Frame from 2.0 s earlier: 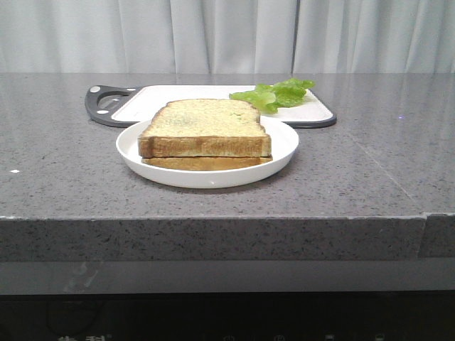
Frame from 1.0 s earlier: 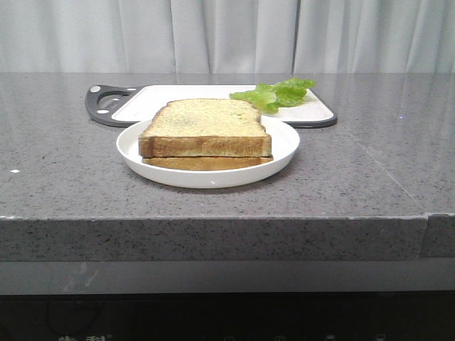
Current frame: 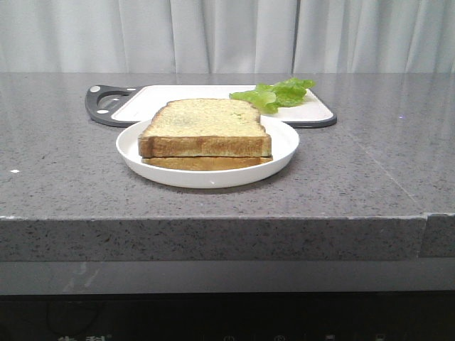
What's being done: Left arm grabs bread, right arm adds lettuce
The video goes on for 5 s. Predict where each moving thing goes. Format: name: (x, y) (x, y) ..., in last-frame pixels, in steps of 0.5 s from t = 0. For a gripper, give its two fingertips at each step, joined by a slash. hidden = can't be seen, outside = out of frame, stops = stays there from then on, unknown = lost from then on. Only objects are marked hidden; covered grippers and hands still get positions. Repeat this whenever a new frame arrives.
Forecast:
thick pale bread slice: (205, 128) (205, 128) (205, 128) (205, 128) (205, 128) (207, 127) (211, 127) (134, 63) (52, 24) (16, 30) (16, 31)
robot's left gripper: outside outside outside (125, 92)/(159, 62) (149, 129)/(182, 105) (161, 130)/(174, 119) (167, 118)/(169, 117) outside outside outside outside
robot's right gripper: outside outside outside outside outside outside outside outside outside outside (337, 16)/(364, 32)

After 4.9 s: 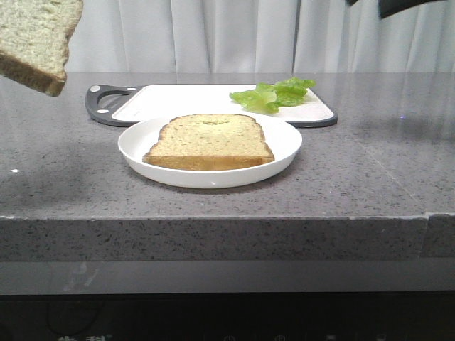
thick pale bread slice: (16, 31) (16, 31) (16, 31) (15, 33) (15, 33) (15, 33) (15, 33) (15, 33) (15, 33) (25, 24) (38, 12)
green lettuce leaf: (274, 95) (274, 95) (269, 96) (252, 74) (228, 25) (204, 62) (207, 112) (209, 120) stops
robot's right gripper: outside/(378, 15) (309, 61)/(331, 75) (288, 79)/(302, 90) (274, 47)/(275, 49) outside (244, 27)/(246, 31) (240, 89)/(242, 92) (237, 84)/(253, 111) (287, 33)/(313, 55) outside outside

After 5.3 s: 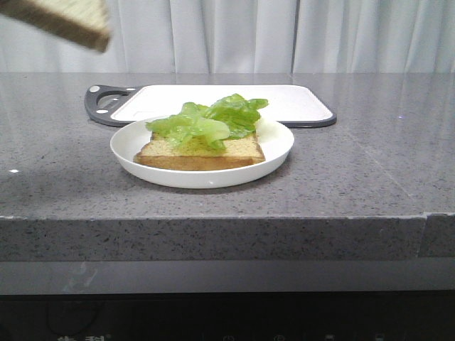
thick pale bread slice: (45, 6) (109, 31) (173, 55) (192, 87) (190, 106) (186, 109) stops
robot's left gripper: outside outside (135, 16)/(136, 13) (146, 80)/(147, 77) (135, 112)/(151, 77) (42, 40)/(71, 17) outside outside stops

